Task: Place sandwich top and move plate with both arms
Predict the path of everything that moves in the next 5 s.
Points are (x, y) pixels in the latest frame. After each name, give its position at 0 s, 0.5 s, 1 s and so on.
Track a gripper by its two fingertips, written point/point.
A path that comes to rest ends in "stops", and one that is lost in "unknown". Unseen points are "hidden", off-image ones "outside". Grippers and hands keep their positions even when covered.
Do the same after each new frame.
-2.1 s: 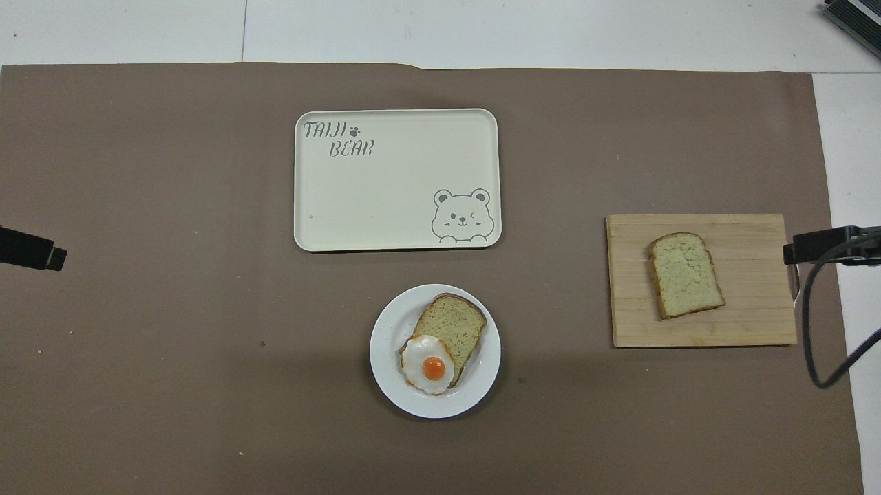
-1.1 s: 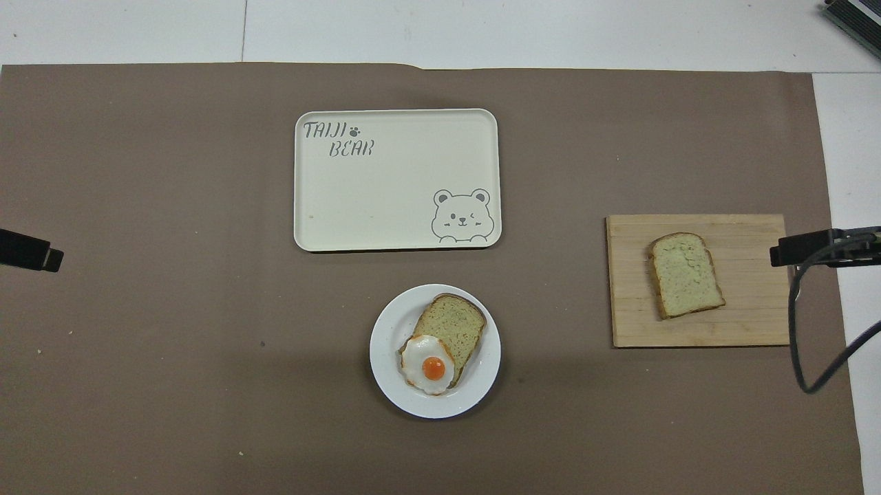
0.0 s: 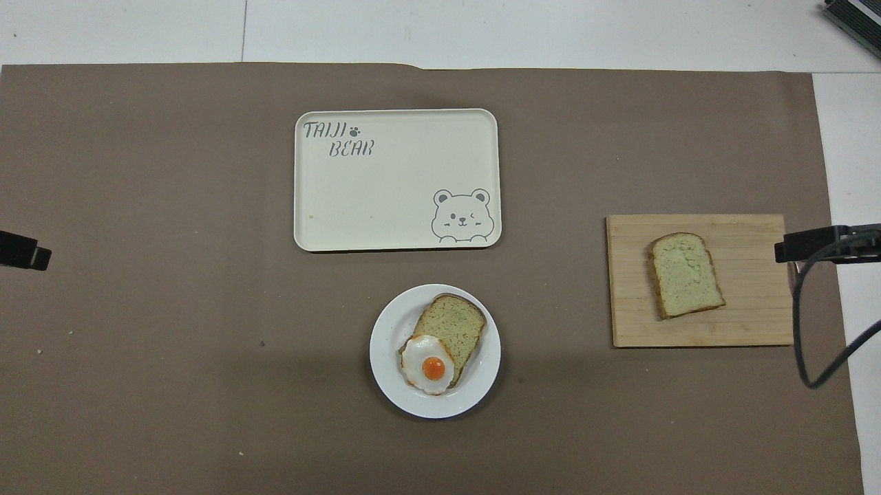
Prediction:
robot's right gripper: (860, 252)/(782, 252) (858, 246)/(781, 245) (859, 245)/(784, 243) (852, 241)/(782, 240) (804, 237)/(743, 237) (763, 235)/(709, 238) (744, 257)/(695, 262) (730, 262)/(685, 266) (725, 266)/(691, 268) (714, 270)/(689, 271) (705, 270)/(699, 270)

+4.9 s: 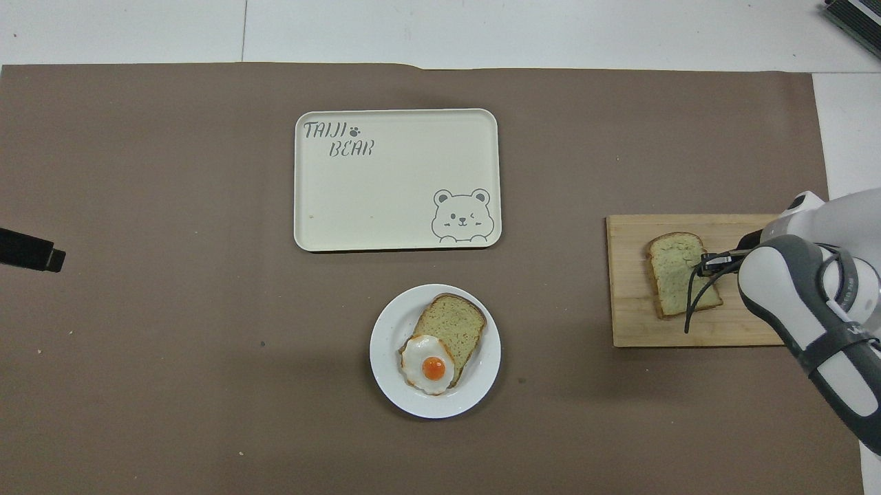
loose bread slice: (683, 274) (682, 268) (702, 262) (676, 257) (576, 270) (501, 290) (447, 314) (440, 329) (435, 341) (432, 335) (431, 334)
robot's right gripper: (705, 270)/(700, 270) (707, 261)/(704, 262) (734, 254)/(730, 255) (707, 250)/(704, 250) (608, 264)/(605, 263) (514, 283)/(510, 283) (475, 307)/(472, 307) (467, 324)/(464, 324) (463, 336)/(459, 335) (457, 334)/(454, 333) (477, 321)/(446, 318)

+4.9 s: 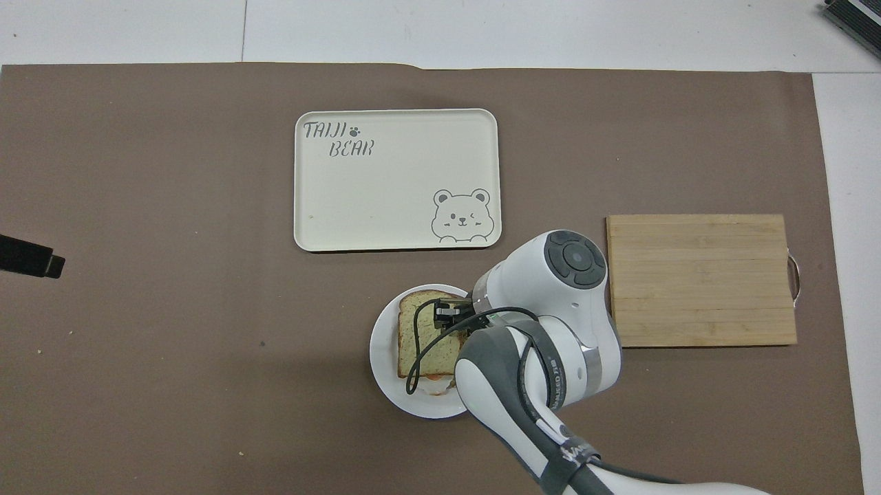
loose bread slice: (431, 334) (431, 334) (431, 334) (431, 334) (431, 334) (433, 335) (431, 336) (419, 306) (397, 234) (379, 165) (379, 153)
round white plate: (435, 351) (435, 351) (435, 351) (435, 351) (435, 351) (437, 352) (436, 349) (424, 317) (403, 246) (385, 177) (384, 166)
bread slice with fried egg: (443, 342) (443, 342) (443, 342) (443, 342) (443, 342) (445, 343) (444, 341) (431, 308) (409, 237) (391, 169) (389, 159)
robot's left gripper: (53, 266)/outside (111, 278)/(46, 266) (237, 289)/(204, 286) (316, 317)/(296, 313) (370, 329)/(355, 326) (388, 346)/(375, 343) (388, 355)/(387, 354) (374, 330)/(373, 330) (349, 254)/(348, 254) (338, 186)/(337, 187) (340, 177)/(338, 179)
robot's right gripper: (468, 330)/(446, 327) (515, 286)/(464, 284) (578, 251)/(524, 247) (655, 237)/(596, 225) (746, 251)/(681, 235) (814, 244)/(738, 231) (876, 245)/(794, 233) outside/(802, 242) (878, 258)/(798, 248) stops

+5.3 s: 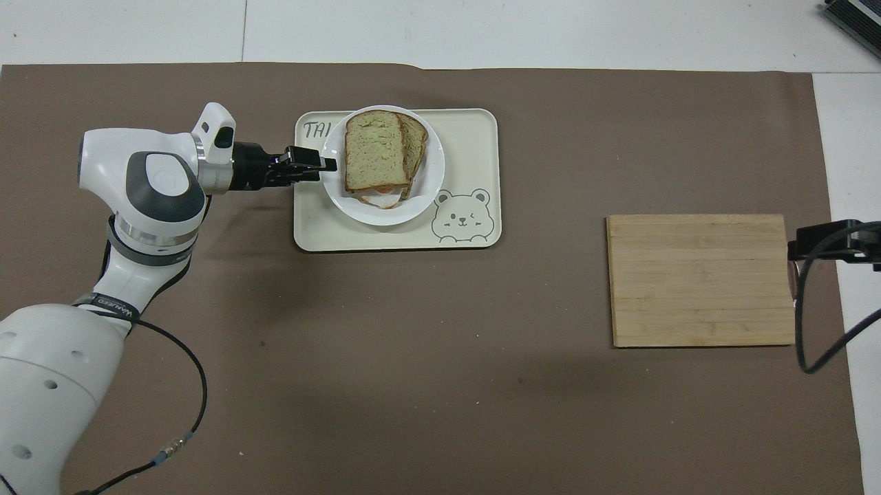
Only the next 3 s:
robot's left gripper: (335, 163)/(321, 172) (231, 157)/(190, 156) (85, 187)/(23, 170) outside outside outside (11, 255)/outside
robot's right gripper: (876, 261)/(796, 251) (863, 263)/(784, 254) (865, 263)/(787, 254) (861, 277)/(782, 269) (876, 271)/(796, 262) stops

